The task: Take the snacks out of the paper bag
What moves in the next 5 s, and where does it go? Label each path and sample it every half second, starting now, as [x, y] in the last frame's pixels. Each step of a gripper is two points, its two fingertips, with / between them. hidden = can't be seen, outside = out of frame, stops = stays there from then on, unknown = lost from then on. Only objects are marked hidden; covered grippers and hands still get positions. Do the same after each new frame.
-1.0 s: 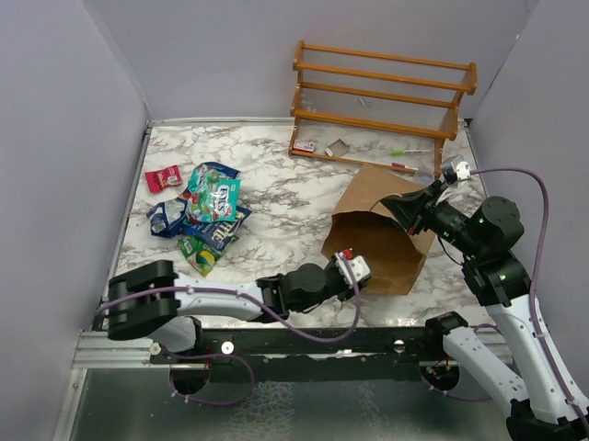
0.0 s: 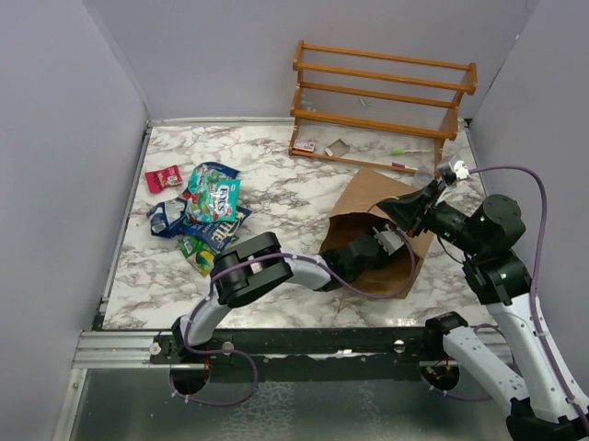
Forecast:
brown paper bag: [377, 233] [378, 235] [378, 232] [375, 234] [372, 234] [380, 227] [377, 231] [370, 239] [364, 239] [373, 228] [382, 220]
blue candy packet: hidden hidden hidden hidden hidden [366, 250] [311, 233] [236, 210] [200, 198] [200, 198] hidden
robot's left gripper: [382, 234]/[392, 246] [379, 213]/[398, 230] [387, 209]/[403, 223] [388, 219]/[390, 220] [384, 221]/[386, 223] [363, 244]/[364, 246] [318, 228]/[320, 230] [215, 180]/[218, 180] [191, 205]/[193, 205] [190, 209]/[193, 209] [184, 205]/[206, 203]
robot's right gripper: [379, 202]/[379, 201] [377, 204]/[377, 204] [375, 205]/[375, 205] [376, 205]/[376, 205] [380, 200]/[380, 200] [391, 188]/[391, 188] [390, 184]/[391, 184] [388, 180]/[388, 180] [418, 152]/[418, 152] [452, 169]/[452, 169] [449, 168]/[451, 169]

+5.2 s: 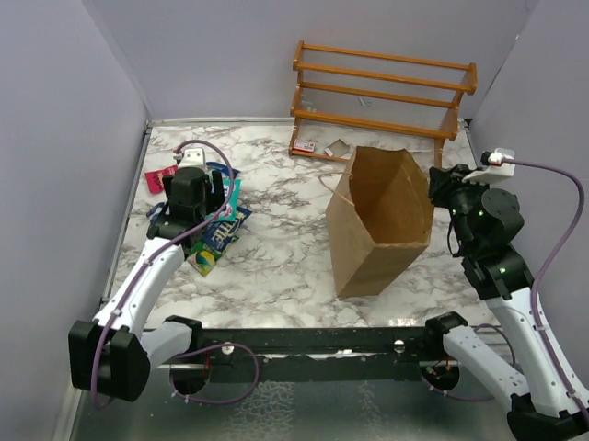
brown paper bag: [379, 220] [423, 223] [460, 233] [397, 212] [403, 212] [404, 213] [404, 212] [403, 209] stops
robot's left gripper: [186, 196]/[216, 193] [179, 151]/[217, 152] [188, 142]/[224, 146] [198, 153]/[232, 155] [225, 159]/[254, 164] [322, 184]/[338, 197] [350, 185]/[357, 189] [352, 164]/[352, 164] [330, 165]/[347, 172] [249, 130]/[287, 147] [160, 148]/[206, 155]
robot's right gripper: [435, 167]/[440, 168] [433, 160]/[473, 158] [428, 160]/[459, 158] [416, 146]/[439, 147] [405, 152]/[430, 159] [408, 149]/[441, 155] [407, 154]/[440, 158] [416, 168]/[454, 170] [443, 170]/[487, 171] [463, 162]/[513, 155] [484, 163]/[536, 152]

